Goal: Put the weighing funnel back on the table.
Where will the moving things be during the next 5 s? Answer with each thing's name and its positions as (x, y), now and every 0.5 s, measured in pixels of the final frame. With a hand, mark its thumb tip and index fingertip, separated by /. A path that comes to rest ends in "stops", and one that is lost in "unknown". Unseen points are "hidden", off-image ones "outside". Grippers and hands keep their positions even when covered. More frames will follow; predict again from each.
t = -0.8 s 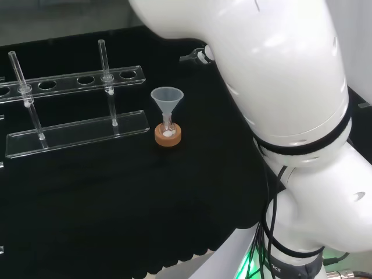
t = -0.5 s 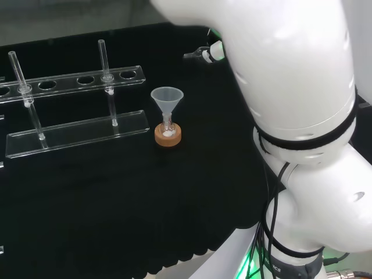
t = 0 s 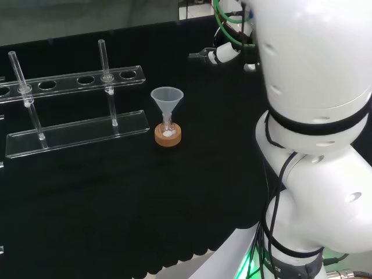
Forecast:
glass weighing funnel: (205, 56) (202, 58) (201, 62) (209, 71) (215, 79) (214, 88) (213, 93) (213, 97) (212, 99) stops
five-fingered robot hand: (210, 59)/(213, 51) (206, 61)/(209, 53) (203, 64)/(207, 57) (211, 72)/(214, 65) (217, 80)/(219, 74) (216, 88)/(218, 82) (215, 93)/(217, 87) (215, 100)/(217, 93) (214, 103)/(216, 95) (213, 105)/(216, 97) (214, 101)/(214, 85)

